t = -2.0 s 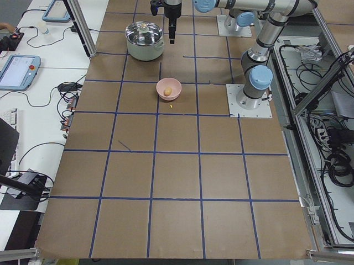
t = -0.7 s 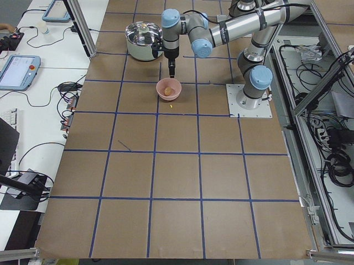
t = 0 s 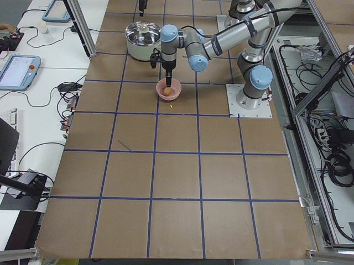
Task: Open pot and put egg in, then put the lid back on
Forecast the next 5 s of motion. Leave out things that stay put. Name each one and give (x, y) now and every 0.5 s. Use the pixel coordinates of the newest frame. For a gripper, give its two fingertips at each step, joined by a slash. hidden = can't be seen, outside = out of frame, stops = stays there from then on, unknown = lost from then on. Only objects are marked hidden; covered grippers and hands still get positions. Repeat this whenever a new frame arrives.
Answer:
left gripper: (141, 16)/(142, 12) (140, 26)/(142, 21) (140, 27)/(141, 23) (140, 28)/(141, 25) (140, 29)/(141, 26) (141, 29)/(142, 26) (141, 29)/(142, 26) (142, 29)/(142, 26) outside outside outside

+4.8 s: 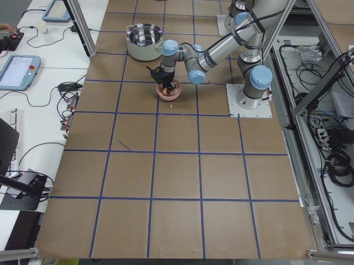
brown egg: (167, 91) (163, 80) (159, 70) (155, 60) (151, 50) (147, 41) hidden hidden hidden hidden hidden
right gripper: (169, 92)/(165, 89) (165, 82)/(161, 79) (161, 72)/(157, 69) (157, 62)/(154, 59) (152, 53)/(150, 49) (148, 43)/(147, 39) (146, 42)/(146, 38) (149, 43)/(149, 39) (160, 40)/(160, 36) (170, 38)/(170, 34) (170, 40)/(170, 37)

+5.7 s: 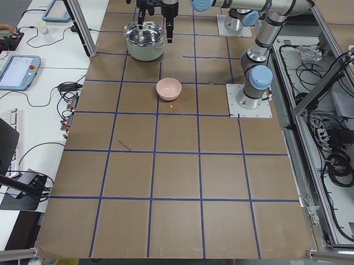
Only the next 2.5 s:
left gripper: (141, 29)/(141, 26) (140, 29)/(140, 26) (139, 29)/(140, 25) (138, 21)/(139, 17) outside outside

